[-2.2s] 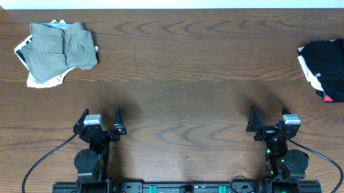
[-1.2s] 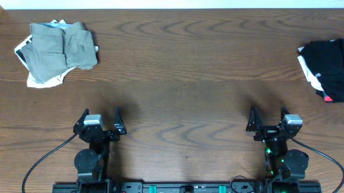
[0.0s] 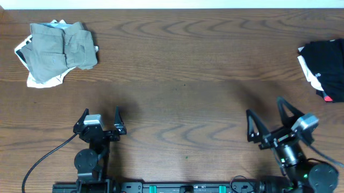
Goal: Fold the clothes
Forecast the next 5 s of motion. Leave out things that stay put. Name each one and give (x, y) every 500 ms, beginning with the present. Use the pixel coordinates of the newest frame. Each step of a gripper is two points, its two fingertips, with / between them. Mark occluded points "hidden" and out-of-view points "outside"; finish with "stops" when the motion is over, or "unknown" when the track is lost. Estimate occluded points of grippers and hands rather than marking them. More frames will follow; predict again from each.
black t-shirt: (327, 66) (327, 66) (327, 66) (327, 66) (327, 66) (327, 66) (327, 66) (327, 66) (309, 63) (262, 67) (235, 71)
robot's right gripper: (251, 107)/(278, 97) (270, 63)/(301, 67) (310, 52)/(339, 66) outside outside outside outside outside (304, 32)/(304, 32) (239, 34)/(239, 34) (209, 42)/(209, 42)

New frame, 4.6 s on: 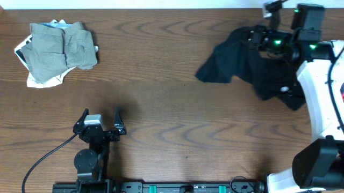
black t-shirt: (254, 68) (232, 71) (211, 78) (206, 82) (206, 82) (207, 81) (207, 81) (207, 82) (209, 82) (214, 86) (215, 89)
robot's right gripper: (234, 34)/(234, 34) (204, 43)/(204, 43) (170, 61)/(172, 61) (189, 62)/(201, 61) (241, 75)/(257, 79) (236, 94)/(250, 98) (238, 93)/(248, 96) (244, 98)/(244, 98) (259, 101)/(259, 101) (272, 118)/(274, 118) (275, 123)/(285, 127)

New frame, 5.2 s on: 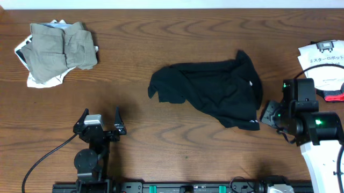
robot's left gripper: (90, 109)/(118, 107) (90, 109)/(118, 107) (90, 109)/(118, 107) (104, 101)/(132, 107) (117, 98)/(143, 112) (123, 95)/(145, 102) (140, 96)/(161, 96) (151, 96)/(170, 93) (154, 100)/(172, 94) (155, 97)/(174, 90) (157, 95)/(171, 89)
robot's right gripper: (264, 111)/(278, 117) (241, 111)/(257, 118) (233, 110)/(254, 122) (233, 110)/(254, 122) (232, 108)/(253, 120) (232, 106)/(253, 118) (231, 105)/(253, 118) (231, 106)/(253, 119) (232, 106)/(253, 119) (232, 107)/(253, 120) (233, 110)/(253, 122)

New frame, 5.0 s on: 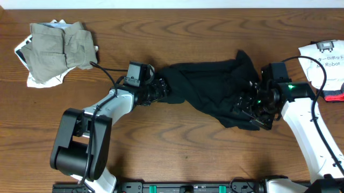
robot's left gripper: (157, 95)/(170, 89) (160, 93)/(167, 90) (160, 93)/(167, 90) (160, 94)/(167, 91) (160, 94)/(167, 91) (160, 94)/(167, 91) (160, 94)/(167, 91) (160, 94)/(167, 91) (160, 94)/(166, 91) (161, 95)/(165, 93) (163, 95)/(163, 95)
robot's right gripper: (233, 110)/(253, 122) (231, 118)/(249, 132) (221, 117)/(235, 131) (223, 121)/(234, 136) (226, 122)/(237, 138) (222, 124)/(234, 139) (225, 123)/(236, 138) (225, 117)/(235, 132) (225, 117)/(233, 129) (229, 124)/(229, 124) (230, 116)/(230, 116)

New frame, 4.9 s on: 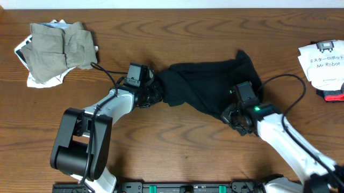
black t-shirt: (214, 88) (213, 86) (213, 93) (214, 100) (225, 114) (233, 124) stops
robot's left gripper: (163, 96)/(163, 96) (162, 89)/(162, 89) (156, 95)/(157, 95) (145, 105)/(145, 105) (130, 104)/(130, 104) (118, 111)/(145, 113) (144, 121)/(169, 122) (166, 117)/(190, 122) (192, 128)/(214, 132) (202, 134)/(222, 135) (202, 136)/(222, 134)
robot's right gripper: (230, 119)/(230, 119) (233, 113)/(233, 113) (253, 107)/(253, 107) (278, 99)/(278, 99) (293, 91)/(293, 91) (297, 91)/(297, 91) (288, 81)/(288, 81) (288, 79)/(289, 80) stops

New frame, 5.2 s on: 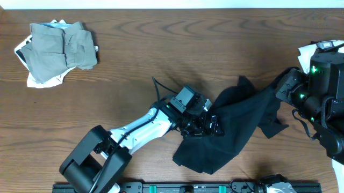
black t-shirt: (233, 124) (233, 124) (233, 124) (233, 124) (233, 124) (234, 117) (226, 102) (221, 92) (215, 92) (212, 92) (213, 89)
robot's left gripper: (204, 137)/(224, 135) (204, 138)/(224, 136) (208, 137)/(225, 135) (211, 137)/(221, 135) (215, 135)/(216, 135) (196, 107)/(196, 106) (164, 83)/(164, 83) (141, 69)/(142, 69) (128, 66)/(128, 66) (116, 69)/(117, 69) (104, 56)/(105, 56)
robot's right gripper: (287, 78)/(289, 79) (287, 78)/(289, 79) (287, 79)/(289, 80) (287, 80)/(289, 81) (288, 82)/(289, 83) (300, 79)/(301, 79) (311, 74)/(311, 74) (320, 68)/(320, 68) (331, 64)/(331, 64) (342, 60)/(342, 60) outside

